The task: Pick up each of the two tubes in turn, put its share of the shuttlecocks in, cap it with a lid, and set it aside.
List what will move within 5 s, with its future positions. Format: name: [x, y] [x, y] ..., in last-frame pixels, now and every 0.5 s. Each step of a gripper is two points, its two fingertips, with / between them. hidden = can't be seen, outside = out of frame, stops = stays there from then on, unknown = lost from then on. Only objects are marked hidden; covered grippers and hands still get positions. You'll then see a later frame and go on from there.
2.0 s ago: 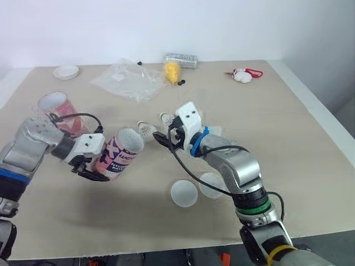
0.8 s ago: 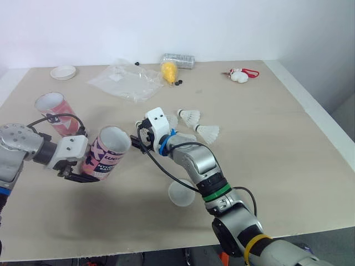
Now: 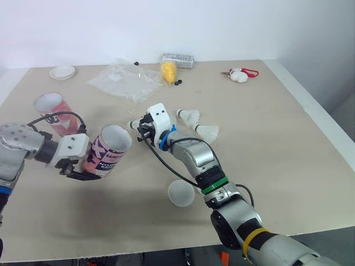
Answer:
pink tube with navy lettering: [107, 151] [120, 149] [129, 147] [134, 146] [138, 144] [140, 144] [144, 143] [145, 143] [145, 143] [147, 142] [151, 142]
pink patterned tube: [59, 117] [59, 117] [59, 117] [64, 116] [69, 115] stops
white shuttlecock: [140, 125] [168, 85] [166, 95] [162, 118] hidden hidden hidden hidden hidden hidden hidden
white shuttlecock: [184, 141] [184, 141] [184, 141] [187, 140] [188, 140] [188, 140] [188, 140] [188, 139] [189, 132] [198, 109] [180, 119]
left gripper: [101, 177]/[101, 149] [114, 174]/[115, 146] [121, 172]/[123, 144] [127, 170]/[129, 142] [131, 168]/[133, 141] [131, 167]/[134, 140] [136, 167]/[139, 140] [137, 167]/[139, 140] [137, 166]/[139, 140] [139, 166]/[141, 140] [141, 166]/[145, 139]
right gripper: [138, 129]/[140, 126] [168, 95]/[174, 92] [170, 108]/[176, 102] [167, 130]/[171, 124] [164, 147]/[160, 119] [184, 148]/[195, 128] [173, 152]/[189, 137] [175, 146]/[182, 141] [186, 139]/[189, 137] [202, 120]/[206, 115] [188, 129]/[191, 121]

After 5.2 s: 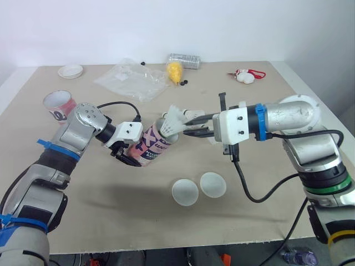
pink tube with navy lettering: [153, 142] [154, 144] [159, 143] [162, 144] [164, 144] [166, 142] [169, 142] [167, 148] stops
white shuttlecock: [172, 123] [164, 136] [166, 135] hidden hidden [172, 134] [171, 133] [167, 139] [169, 138] stops
white round lid: [185, 192] [185, 192] [185, 192] [185, 192] [185, 192] [185, 192] [185, 191] [187, 190] [188, 189] [188, 187] [187, 185]
left gripper: [142, 166]/[146, 139] [144, 166]/[148, 140] [150, 167]/[154, 141] [153, 168]/[156, 141] [154, 168]/[157, 141] [160, 166]/[160, 142] [172, 165]/[163, 145] [173, 169]/[162, 150] [174, 169]/[163, 149] stops
right gripper: [183, 132]/[185, 124] [181, 130]/[183, 99] [169, 139]/[168, 137] [161, 146]/[159, 144] [167, 143]/[165, 140] [193, 131]/[192, 128] [214, 138]/[215, 134] [191, 182]/[189, 170] [182, 187]/[178, 164] [183, 182]/[181, 169] [183, 177]/[182, 173]

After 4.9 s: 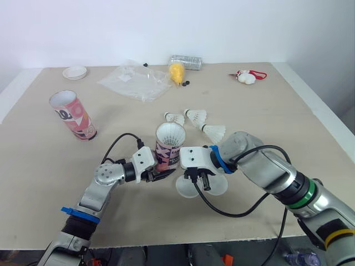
white round lid: [189, 186] [183, 183] [197, 125] [183, 129] [171, 133] stops
right gripper: [184, 178]/[183, 174] [178, 172]/[179, 168] [193, 111]/[194, 106] [177, 118]/[176, 113] [164, 124]/[163, 119] [165, 123]/[163, 119] [166, 124]/[165, 120] [168, 117]/[168, 113] [171, 107]/[171, 104] [173, 105]/[173, 101] [170, 129]/[170, 125]

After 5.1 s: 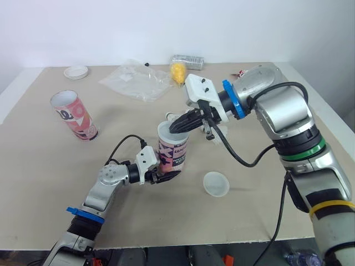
pink tube with navy lettering: [172, 148] [172, 148] [172, 148] [171, 148] [170, 148] [170, 148] [173, 150] [176, 152] [175, 155] [172, 157] [170, 159]
white round lid: [173, 131] [173, 131] [173, 131] [171, 132] [169, 132] [170, 132] [173, 133] [177, 138] [176, 141] [173, 143] [171, 145]
left gripper: [181, 171]/[169, 150] [181, 171]/[169, 150] [181, 171]/[169, 150] [181, 170]/[168, 150] [180, 170]/[168, 150] [181, 171]/[169, 150] [183, 172]/[170, 151] [184, 176]/[173, 153] [182, 180]/[173, 155] [177, 183]/[170, 157] [173, 185]/[168, 160]
right gripper: [170, 132]/[169, 129] [169, 134]/[168, 131] [167, 136]/[166, 133] [164, 137]/[163, 134] [163, 136]/[162, 133] [163, 135]/[162, 131] [177, 114]/[176, 111] [202, 132]/[203, 120] [198, 153]/[200, 134] [185, 167]/[188, 144] [172, 181]/[175, 154]

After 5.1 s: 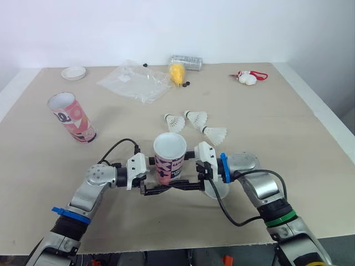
pink tube with navy lettering: [169, 159] [165, 159] [160, 159] [160, 158] [162, 157] [168, 152] [273, 124] [276, 131] [279, 138] stops
white round lid: [170, 145] [164, 145] [159, 146] [159, 145] [161, 144] [168, 140] [286, 105] [290, 113] [294, 120] [295, 124] [295, 124]
left gripper: [172, 186]/[168, 160] [163, 187]/[158, 161] [154, 187]/[149, 162] [150, 187]/[143, 162] [149, 186]/[141, 162] [151, 184]/[143, 159] [160, 191]/[155, 164] [163, 190]/[158, 163] [165, 189]/[160, 162] [163, 182]/[155, 158] [156, 172]/[145, 152]
right gripper: [168, 185]/[171, 157] [164, 184]/[167, 157] [159, 184]/[164, 157] [155, 184]/[161, 157] [154, 182]/[159, 157] [158, 176]/[165, 153] [242, 142]/[268, 128] [245, 148]/[271, 134] [247, 154]/[273, 139] [237, 158]/[258, 141] [218, 160]/[233, 141]

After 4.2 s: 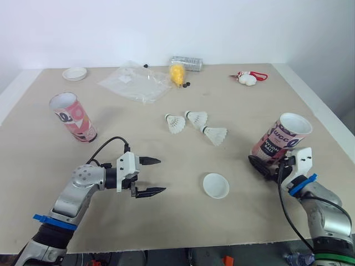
pink patterned tube: [73, 117] [73, 117] [73, 117] [73, 117] [73, 117] [73, 117] [73, 117] [76, 115] [80, 114] [93, 117] [131, 137]
left gripper: [166, 188]/[161, 161] [160, 178]/[151, 155] [153, 168]/[140, 149] [147, 158]/[130, 143] [129, 150]/[109, 139] [111, 141]/[88, 136] [97, 134]/[71, 132] [99, 128]/[74, 126] [103, 128]/[79, 124] [111, 134]/[91, 125] [133, 158]/[127, 138]
right gripper: [248, 157]/[273, 141] [229, 159]/[248, 141] [210, 161]/[223, 141] [191, 162]/[197, 140] [181, 159]/[188, 138] [171, 156]/[178, 135] [163, 153]/[170, 133] [164, 152]/[171, 131] [165, 151]/[172, 130] [169, 151]/[178, 130] [185, 151]/[197, 134]

